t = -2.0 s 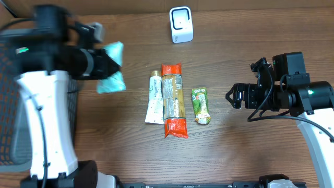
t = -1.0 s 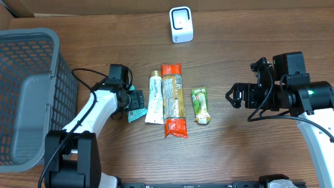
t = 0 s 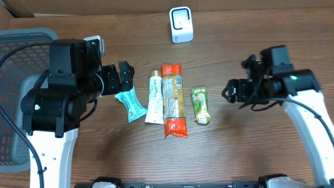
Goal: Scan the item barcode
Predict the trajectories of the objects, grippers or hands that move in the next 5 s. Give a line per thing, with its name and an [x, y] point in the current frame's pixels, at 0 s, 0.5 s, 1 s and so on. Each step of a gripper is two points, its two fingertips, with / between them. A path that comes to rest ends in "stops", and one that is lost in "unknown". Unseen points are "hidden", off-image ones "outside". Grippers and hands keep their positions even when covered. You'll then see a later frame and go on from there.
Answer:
green snack pouch: [201, 105] [201, 105] [201, 105] [201, 105] [201, 106] [201, 111] [182, 97] [180, 74] [183, 50] [187, 26] [184, 8]
robot's right gripper: [222, 95]/[242, 96] [204, 103]/[223, 101] [205, 103]/[220, 101] [200, 108]/[216, 106] [199, 117]/[213, 115] [203, 119]/[205, 119] [185, 109]/[186, 109] [186, 93]/[186, 92] [188, 82]/[188, 82] [189, 42]/[190, 41] [194, 20]/[195, 19]

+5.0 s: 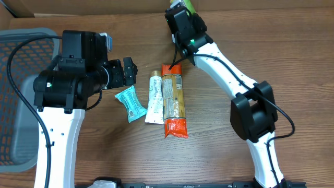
green snack pouch: [184, 8] [182, 19] [186, 16] [190, 14] [205, 8] [275, 68] [279, 107] stops
robot's right gripper: [194, 20]/[195, 19] [192, 26]/[193, 25] [198, 22]/[198, 21] [199, 24]/[199, 23] [215, 29]/[217, 29] [268, 71]/[269, 73] [268, 88]/[277, 100] [230, 76]/[249, 86] [185, 106]/[204, 108] [173, 102]/[192, 105] [176, 103]/[183, 104]

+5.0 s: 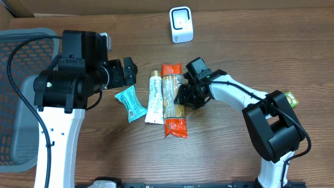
spaghetti pack with red ends: [174, 100] [198, 100] [209, 101] [198, 107] [199, 107] [199, 106] [197, 105] [193, 98] [195, 84] [197, 57] [200, 30]
robot's right gripper: [176, 103]/[183, 104] [193, 108]/[194, 108] [208, 107]/[208, 106] [186, 121]/[196, 118] [194, 102]/[217, 100] [192, 113]/[210, 111] [196, 113]/[199, 113] [188, 103]/[190, 103] [189, 94]/[190, 94] [193, 73]/[195, 73] [202, 36]/[205, 36]

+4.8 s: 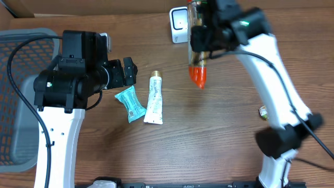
spaghetti pack with red ends: [197, 37] [203, 20] [200, 19] [199, 19] [198, 29] [247, 41] [283, 66] [282, 82] stops
robot's right gripper: [195, 42]/[199, 41] [206, 24]/[209, 23] [205, 20]/[207, 17] [206, 20]/[207, 18] [203, 35]/[205, 33] [258, 31]/[262, 32] [271, 83]/[272, 86] [274, 76]/[285, 96] [248, 50]/[272, 67] [208, 66]/[234, 73] [201, 79]/[224, 84]

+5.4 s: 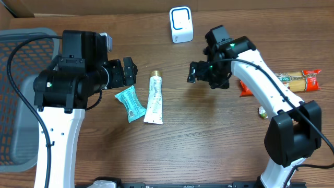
white tube with gold cap: [154, 98] [154, 98] [155, 98] [157, 99] [164, 93] [180, 77] [192, 60] [199, 29] [204, 4] [198, 5] [192, 10]
robot's right gripper: [189, 81]/[211, 85] [160, 89]/[182, 92] [153, 98]/[172, 100] [152, 109]/[167, 111] [164, 111]/[164, 111] [186, 85]/[187, 85] [193, 84]/[194, 84] [202, 36]/[203, 36] [214, 11]/[215, 10] [207, 10]/[207, 9] [205, 17]/[205, 16]

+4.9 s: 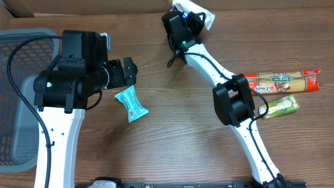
white tube with gold cap: [192, 10] [193, 10] [188, 22] [216, 9] [262, 44] [277, 74] [273, 64] [269, 58] stops
robot's right gripper: [205, 17]/[205, 16] [205, 17]/[206, 16] [199, 27]/[199, 26] [214, 19]/[214, 18] [256, 53]/[257, 54] [267, 71]/[271, 87] [254, 53]/[272, 69] [173, 73]/[194, 74] [135, 103]/[150, 98] [133, 108]/[141, 105] [148, 108]/[149, 108]

